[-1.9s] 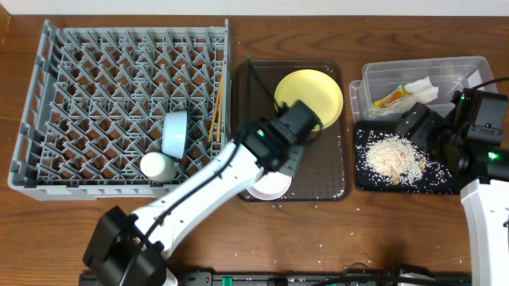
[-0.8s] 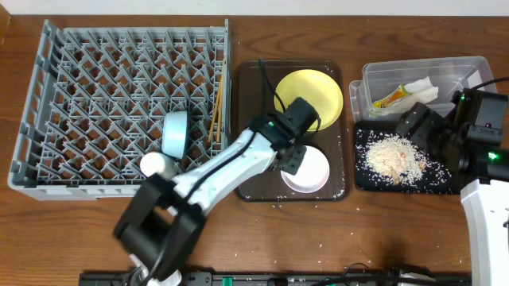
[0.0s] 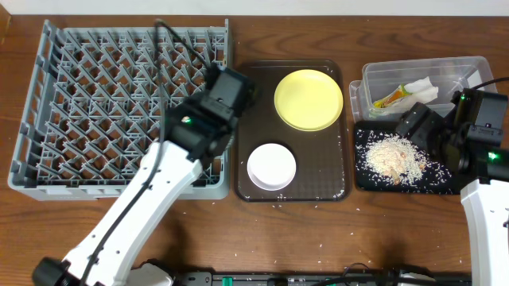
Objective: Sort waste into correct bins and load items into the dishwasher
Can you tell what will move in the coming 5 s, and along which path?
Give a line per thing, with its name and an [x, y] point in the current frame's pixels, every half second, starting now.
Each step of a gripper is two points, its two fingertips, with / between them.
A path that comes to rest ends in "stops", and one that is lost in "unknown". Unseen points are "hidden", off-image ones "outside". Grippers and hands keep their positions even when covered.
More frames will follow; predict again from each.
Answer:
pale pink bowl: [271, 167] [271, 167] [307, 173] [308, 172] [278, 148] [257, 118] [258, 125] [306, 159] [330, 172] [323, 172] [223, 120]
robot's left gripper: [201, 110]/[203, 111] [268, 144]/[269, 145] [310, 178]/[318, 181] [282, 167]/[293, 170] [224, 131]/[225, 131] [207, 109]/[214, 110] [265, 123]/[266, 124] [336, 183]/[338, 184] [301, 141]/[318, 147] [312, 171]/[314, 172] [219, 103]/[221, 104]

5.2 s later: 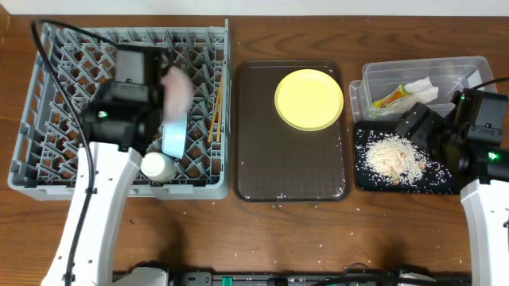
pale pink bowl: [175, 94] [77, 117] [78, 116] [92, 120] [123, 119] [137, 121] [135, 120] [133, 119] hidden [132, 118] hidden
light blue bowl: [175, 134] [175, 134] [175, 134] [175, 134] hidden [175, 134] [174, 134] [174, 133] [174, 133] [188, 135] [198, 136]
robot's left gripper: [135, 92]/[137, 92] [61, 109]/[63, 109] [71, 109]/[73, 110] [82, 109]/[83, 109] [120, 93]/[133, 100] [127, 106]/[128, 106] [132, 108]/[133, 108] [107, 117]/[109, 117] [167, 119]/[168, 119] [178, 128]/[179, 127] [206, 131]/[208, 131]

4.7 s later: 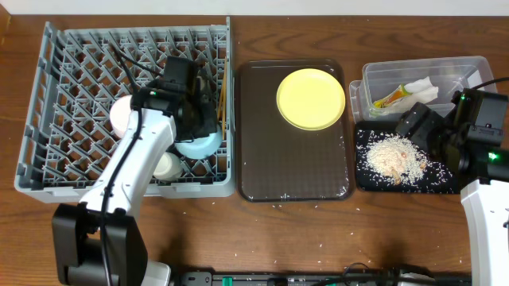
yellow plate: [311, 99] [311, 99] [311, 99] [311, 99] [306, 100] [279, 104] [245, 116] [188, 90] [173, 92] stops
robot's left gripper: [203, 127]/[205, 127] [197, 126]/[206, 125] [168, 141]/[181, 140] [197, 155]/[200, 154] [212, 141]/[235, 145] [221, 127]/[247, 134] [230, 124]/[233, 125] [156, 83]/[161, 83] [150, 89]/[174, 93] [208, 110]/[212, 111] [226, 137]/[239, 138]
robot's right gripper: [403, 117]/[437, 141] [403, 116]/[437, 141] [393, 96]/[423, 119] [324, 117]/[337, 122] [323, 129]/[323, 129] [320, 99]/[320, 99] [282, 115]/[297, 109] [290, 119]/[321, 113] [291, 121]/[323, 115] stops

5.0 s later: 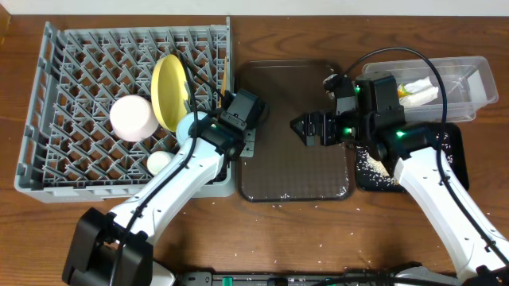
robot's left gripper: [226, 137]/[239, 138] [227, 141]/[229, 141] [219, 148]/[221, 148] [202, 139]/[235, 138] [150, 141]/[198, 143] [128, 134]/[179, 128] [139, 158]/[183, 159] [150, 160]/[191, 162] stops
robot's right gripper: [292, 124]/[324, 118] [292, 124]/[324, 118] [292, 124]/[324, 119] [300, 115]/[333, 109] [340, 107]/[382, 98] [339, 148]/[379, 144] [339, 153]/[379, 150] [340, 153]/[379, 150] [340, 153]/[379, 150] [351, 142]/[395, 141] [368, 155]/[413, 148]

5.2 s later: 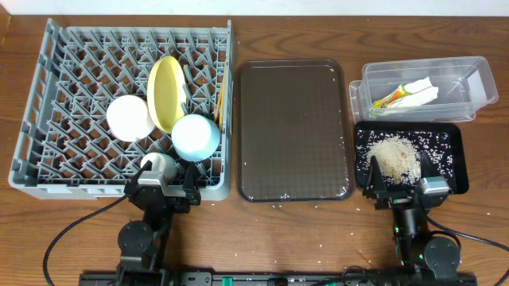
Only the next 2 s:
robot's right gripper: [374, 157]/[420, 153] [366, 164]/[408, 162] stops

